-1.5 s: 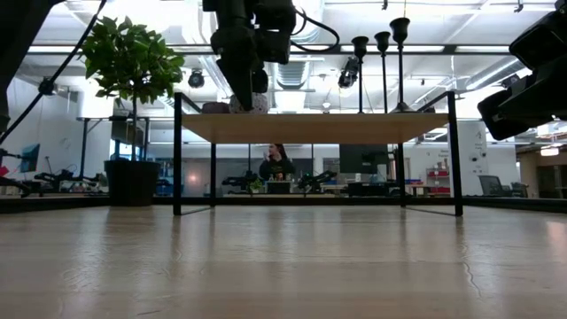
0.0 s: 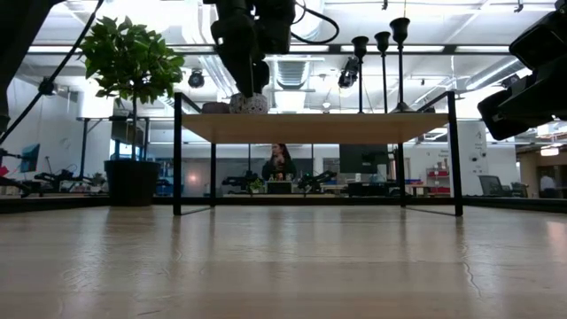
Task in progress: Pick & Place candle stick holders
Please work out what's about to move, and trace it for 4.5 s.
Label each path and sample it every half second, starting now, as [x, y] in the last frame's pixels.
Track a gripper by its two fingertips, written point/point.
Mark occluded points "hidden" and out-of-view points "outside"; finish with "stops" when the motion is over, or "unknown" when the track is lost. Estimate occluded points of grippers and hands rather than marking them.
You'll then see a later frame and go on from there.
left gripper: [249, 98]/[258, 98] [264, 74]/[265, 71] outside outside [196, 42]/[193, 39] [187, 67]/[185, 65] [179, 93]/[176, 90] [172, 113]/[169, 111] stops

